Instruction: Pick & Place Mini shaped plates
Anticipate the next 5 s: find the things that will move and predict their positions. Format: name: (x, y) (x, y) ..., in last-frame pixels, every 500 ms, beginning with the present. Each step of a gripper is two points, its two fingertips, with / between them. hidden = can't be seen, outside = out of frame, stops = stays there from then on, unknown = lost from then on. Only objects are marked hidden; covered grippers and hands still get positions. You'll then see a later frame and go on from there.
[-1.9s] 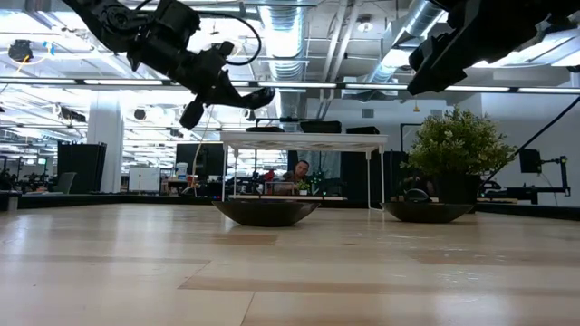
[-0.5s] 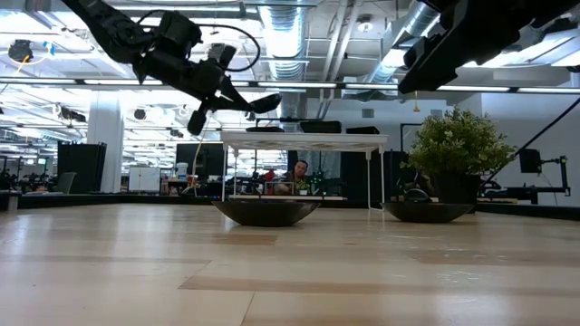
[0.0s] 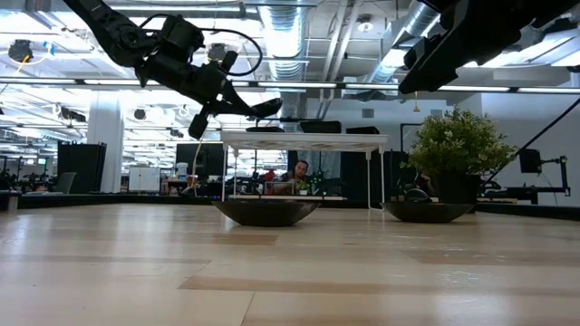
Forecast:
small dark oval plate: (266, 109) (267, 128) stops
robot's left gripper: (248, 146)/(247, 148) (248, 142)/(246, 149) (240, 132)/(238, 139) (233, 108)/(234, 112) (237, 109)/(234, 109) (242, 111)/(235, 106) (234, 100)/(229, 94) stops
robot's right gripper: (424, 71)/(404, 87) (417, 75)/(399, 90) (422, 67)/(402, 86) (419, 101)/(394, 118) (330, 60)/(328, 77) (385, 45)/(383, 51) (417, 108)/(416, 110) (440, 153)/(439, 153) (427, 184)/(427, 183) (425, 193)/(426, 192) (427, 195)/(428, 194)

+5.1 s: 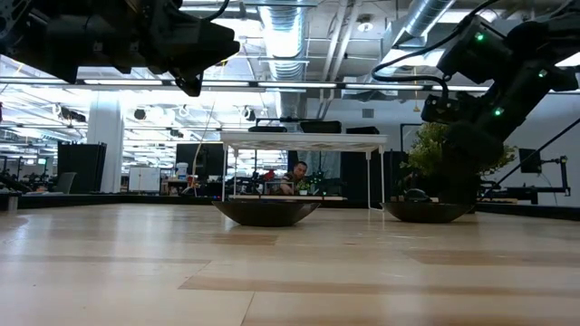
glossy black shaped plate: (428, 212) (428, 212) (428, 212) (428, 212) (429, 209) (432, 205) (434, 201) (432, 204) (429, 210) stops
robot's right gripper: (427, 195)/(428, 194) (432, 198)/(432, 198) (427, 195)/(427, 195) (427, 195)/(427, 195) (436, 200)/(437, 201) (433, 199)/(436, 200) (440, 220)/(443, 218) (440, 218)/(442, 217) (440, 216)/(440, 215) (433, 208)/(433, 207) (432, 207)/(432, 207)

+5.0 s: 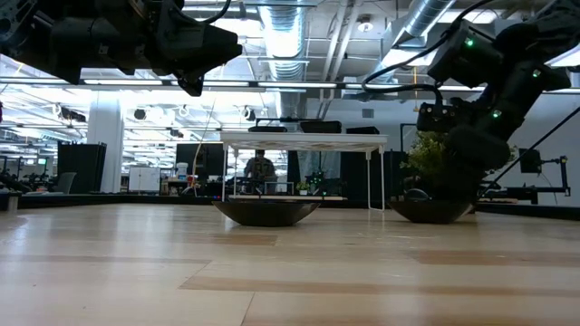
glossy black shaped plate: (429, 210) (401, 197) (362, 164) (322, 90) (312, 87) (276, 83) (267, 89) (273, 84) (274, 83) (268, 86) (263, 87)
robot's left gripper: (238, 103)/(234, 98) (238, 103)/(234, 98) (238, 104)/(233, 99) (239, 119)/(241, 114) (238, 116)/(239, 120) (240, 111)/(240, 121) (238, 111)/(238, 121) (230, 119)/(235, 119) (235, 114)/(239, 106) (233, 116)/(237, 109) (232, 133)/(237, 127)
robot's right gripper: (432, 207)/(432, 207) (405, 180)/(405, 180) (378, 153)/(378, 153) (341, 85)/(341, 85) (330, 88)/(330, 88) (295, 90)/(295, 90) (284, 93)/(285, 93) (293, 89)/(293, 89) (301, 82)/(301, 82) (286, 88)/(286, 88) (283, 87)/(283, 87)

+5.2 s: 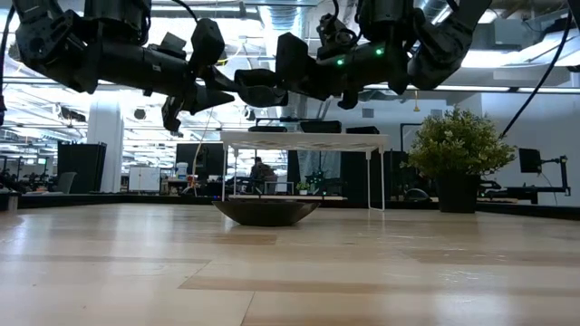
glossy black shaped plate: (261, 88) (262, 86) (261, 84) (259, 80) (258, 76) (255, 78) (249, 72) (241, 53) (253, 64) (263, 89) (266, 116)
robot's left gripper: (232, 134)/(237, 128) (238, 125)/(243, 118) (239, 123)/(242, 119) (240, 122)/(240, 121) (241, 120)/(241, 120) (239, 121)/(239, 121) (234, 117)/(235, 116) (220, 93)/(220, 93) (238, 92)/(238, 92) (246, 133)/(247, 133) (248, 152)/(249, 151)
robot's right gripper: (283, 87)/(283, 87) (282, 86)/(283, 86) (282, 85)/(282, 85) (282, 84)/(282, 84) (273, 83)/(279, 85) (274, 83)/(286, 83) (289, 87)/(302, 83) (299, 99)/(301, 97) (315, 123)/(315, 123) (324, 139)/(324, 139) (324, 138)/(324, 138)

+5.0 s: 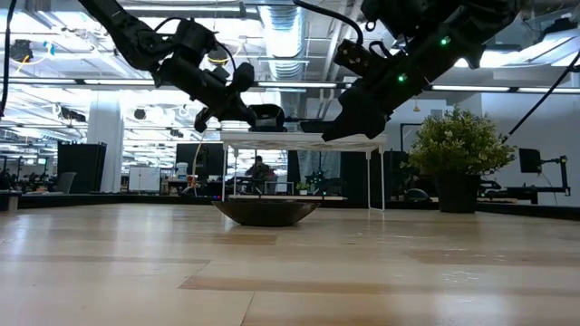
glossy black shaped plate: (266, 116) (266, 118) (267, 121) (268, 124) (271, 125) stops
robot's left gripper: (248, 152)/(249, 151) (248, 151)/(249, 151) (249, 150)/(253, 147) (248, 150)/(256, 145) (249, 146)/(257, 146) (247, 134)/(256, 134) (233, 129)/(232, 124) (221, 148)/(222, 144) (236, 198)/(238, 208) (238, 230)/(236, 244) (239, 234)/(238, 246)
robot's right gripper: (324, 138)/(324, 138) (324, 138)/(324, 138) (323, 138)/(324, 138) (324, 139)/(324, 139) (324, 139)/(324, 139) (328, 140)/(328, 140) (321, 143)/(321, 143) (311, 154)/(311, 153) (331, 184)/(329, 180) (344, 195)/(341, 191) (344, 195)/(341, 191)

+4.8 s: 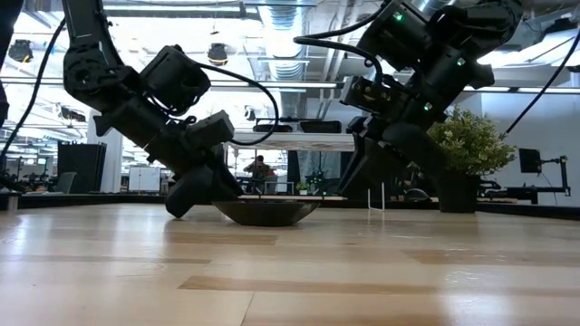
small black shaped plate: hidden (263, 202) (260, 185) (266, 134) (267, 122) (269, 111) (272, 116) (274, 122) stops
robot's left gripper: (239, 233)/(238, 246) (239, 241)/(238, 244) (238, 241)/(238, 241) (250, 164)/(250, 164) (262, 104)/(262, 105) (269, 134)/(269, 134) (269, 137)/(269, 137) (266, 135)/(272, 135) (233, 125)/(239, 125) (193, 131)/(196, 130) (181, 142)/(183, 139)
robot's right gripper: (344, 195)/(340, 191) (344, 195)/(341, 191) (344, 195)/(341, 191) (344, 195)/(341, 191) (336, 188)/(334, 184) (341, 192)/(338, 188) (341, 192)/(338, 188) (341, 192)/(338, 188) (331, 178)/(330, 174) (311, 85)/(313, 80) (283, 93)/(283, 93)

